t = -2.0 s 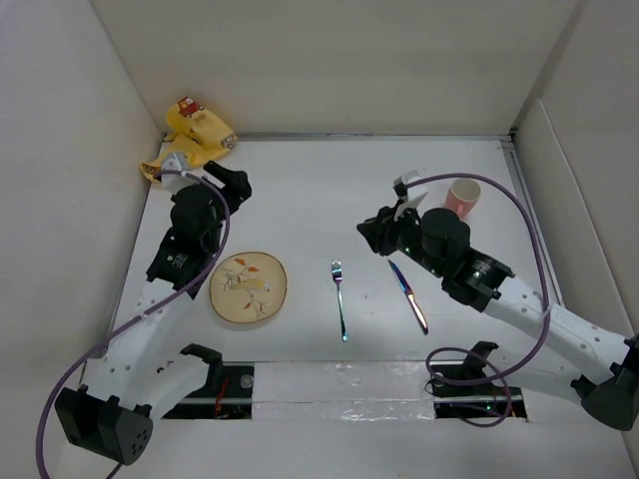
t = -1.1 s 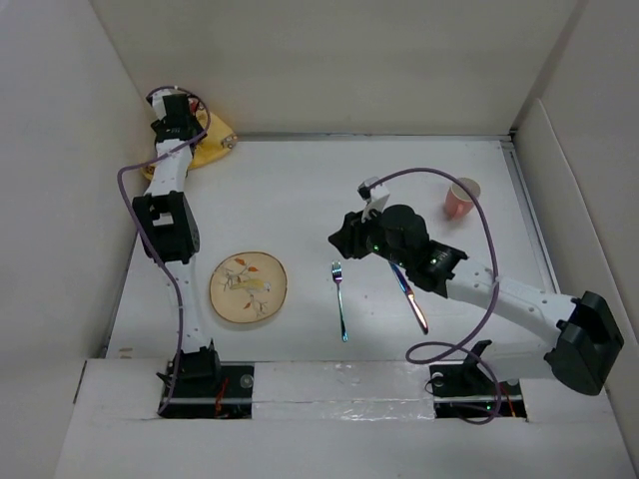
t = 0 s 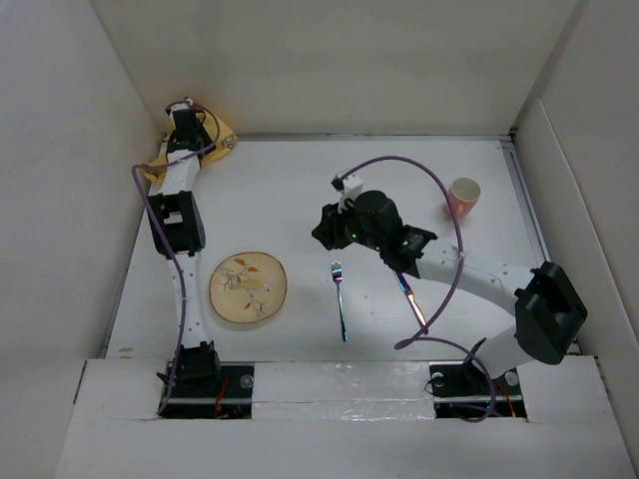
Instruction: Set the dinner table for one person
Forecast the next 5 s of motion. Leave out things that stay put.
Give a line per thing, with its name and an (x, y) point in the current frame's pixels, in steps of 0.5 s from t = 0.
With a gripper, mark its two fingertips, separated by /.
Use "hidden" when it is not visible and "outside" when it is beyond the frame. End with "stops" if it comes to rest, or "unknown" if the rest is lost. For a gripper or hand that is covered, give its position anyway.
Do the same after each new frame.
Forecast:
yellow car-print placemat: (192, 142) (217, 145) (272, 154) (318, 145) (293, 156) (286, 163) (302, 156) (295, 157) (254, 145) (229, 148) (285, 213)
robot's left gripper: (198, 148)/(207, 144) (199, 152)/(201, 151) (294, 95)/(297, 95) (238, 72)/(241, 71) (223, 111)/(225, 110) (244, 107)/(246, 105) (268, 94)/(270, 92) (265, 81)/(266, 80) (182, 40)/(184, 38) outside (298, 156)/(321, 147)
robot's right gripper: (313, 231)/(322, 226) (325, 220)/(335, 215) (336, 208)/(346, 204) (343, 199)/(364, 194) (336, 214)/(344, 213) (275, 199)/(296, 192) (257, 214)/(285, 201) (288, 188)/(288, 188) (241, 108)/(241, 108) (303, 138)/(303, 138) (351, 191)/(351, 191)

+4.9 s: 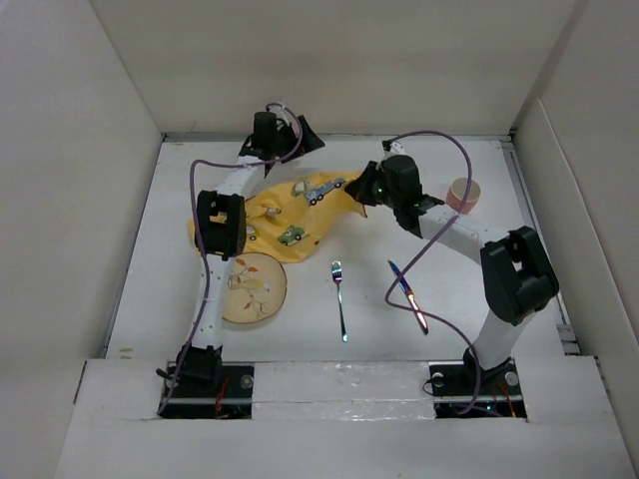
yellow car-print placemat: (283, 215) (292, 208) (303, 204) (307, 203) (312, 200) (316, 198) stops
robot's left gripper: (300, 147)/(322, 138) (232, 127)/(264, 117) (213, 201)/(240, 188) (235, 173)/(238, 172) (232, 163)/(247, 154) (202, 183)/(227, 170) (217, 182)/(226, 178) (236, 172)/(238, 171) (214, 185)/(228, 178) (226, 144)/(246, 135) (212, 217)/(226, 216)
robot's right gripper: (346, 188)/(346, 188) (378, 193)/(378, 193) (382, 196)/(382, 196) (388, 198)/(388, 198) (388, 194)/(402, 201) (396, 182)/(417, 191) (392, 215)/(412, 222) (395, 224)/(411, 230) (364, 229)/(364, 229) (290, 289)/(307, 282) (274, 283)/(279, 283)

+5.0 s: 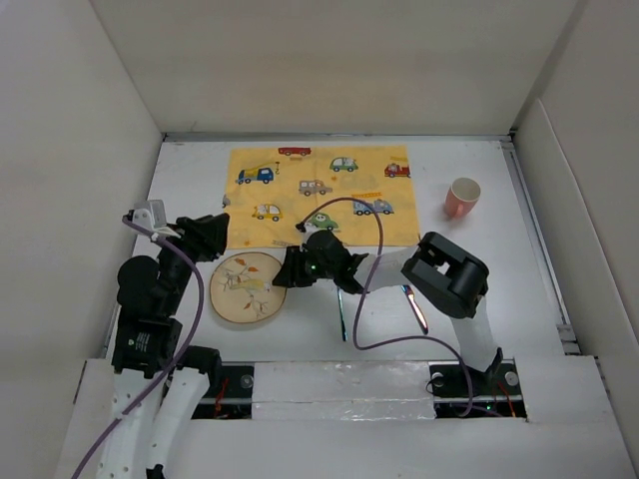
beige patterned plate: (248, 287) (259, 280) (302, 198) (314, 192) stops
pink mug: (462, 198) (462, 198) (462, 198) (462, 198) (462, 198) (462, 198) (462, 198) (461, 196) (453, 188) (401, 142) (397, 146)
robot's left gripper: (211, 214)/(225, 213) (192, 229)/(209, 225) (193, 229)/(215, 224) (198, 228)/(220, 223) (204, 227)/(216, 225) stops
robot's right gripper: (273, 283)/(280, 283) (288, 266)/(288, 266) (337, 174)/(337, 174) (337, 192)/(341, 195) (350, 167)/(362, 172) (452, 178)/(472, 191) (449, 208)/(468, 219) (451, 208)/(458, 212) (447, 201)/(450, 203) (401, 154)/(405, 155) (396, 159)/(399, 159)

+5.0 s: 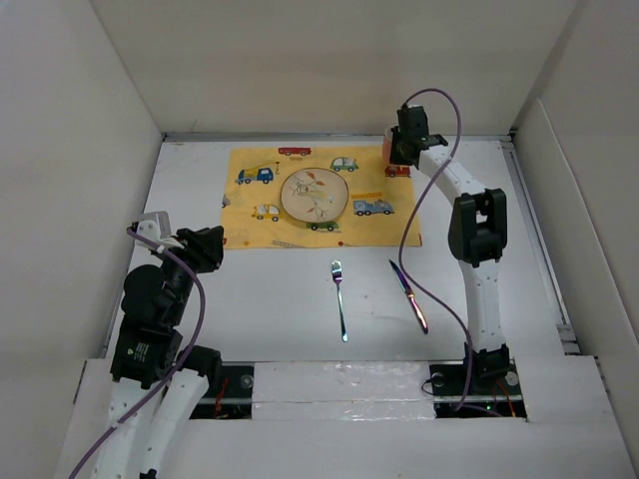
iridescent fork: (339, 299) (339, 299) (339, 299) (339, 299) (335, 297) (308, 286) (248, 194) (261, 197) (262, 210) stops
robot's left gripper: (208, 227)/(220, 226) (208, 227)/(220, 226) (208, 227)/(219, 226) (206, 226)/(218, 225) (206, 227)/(218, 225) (202, 227)/(215, 224) (201, 227)/(218, 220) (204, 228)/(221, 221) (207, 228)/(224, 222) (208, 228)/(225, 222) (221, 228)/(225, 228)
robot's right gripper: (396, 159)/(399, 159) (391, 162)/(408, 164) (398, 152)/(398, 152) (340, 288)/(353, 283) (336, 300)/(345, 298) (307, 282)/(307, 282) (247, 190)/(247, 190) (263, 194)/(263, 194) (262, 205)/(262, 205) (259, 204)/(270, 206) (333, 216)/(333, 216)

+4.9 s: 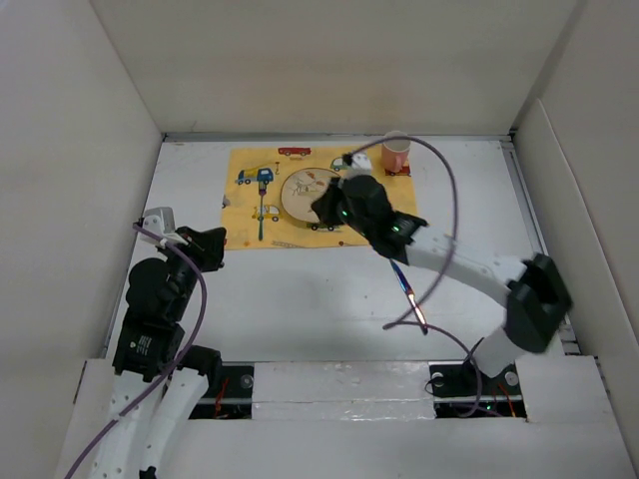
iridescent knife: (408, 296) (408, 296) (408, 296) (400, 299) (386, 310) (375, 321) (375, 325) (374, 322) (375, 311) (383, 304) (380, 300)
robot's right gripper: (313, 203)/(313, 203) (402, 278)/(423, 284) (407, 288)/(433, 298) (391, 300)/(412, 304) (375, 310)/(386, 312) (361, 311)/(381, 309) (380, 333)/(383, 332) (368, 333)/(370, 333) (351, 314)/(354, 313) (369, 320)/(389, 317) (374, 315)/(387, 315)

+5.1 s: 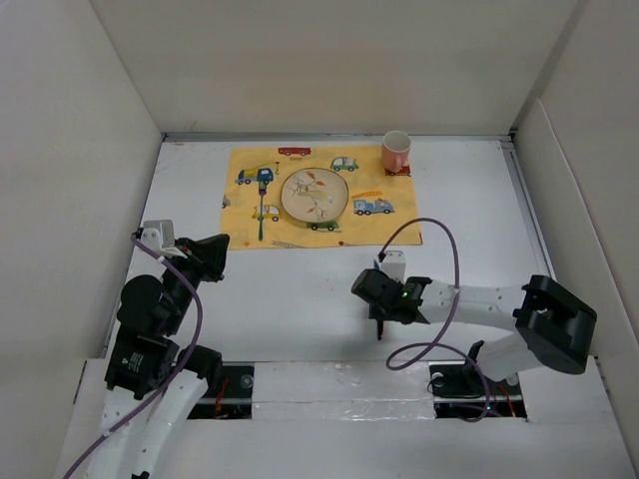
iridescent knife: (378, 299) (373, 296) (367, 293) (364, 299) (372, 296) (371, 234) (367, 193) stops
robot's left gripper: (222, 234)/(227, 234) (223, 234)/(227, 233) (223, 234)/(227, 233) (223, 234)/(228, 233) (223, 234)/(228, 234) (224, 233)/(228, 233) (227, 233)/(231, 232) (228, 232)/(232, 232) (228, 232)/(232, 232) (216, 231)/(242, 230) (186, 226)/(223, 226)
robot's right gripper: (373, 311)/(381, 311) (364, 303)/(377, 303) (366, 298)/(369, 299) (366, 304)/(369, 305) (372, 299)/(375, 299) (371, 234)/(374, 234) (367, 195)/(370, 195) (373, 192)/(375, 192) (370, 196)/(376, 196) (364, 166)/(384, 166) (483, 202)/(511, 202)

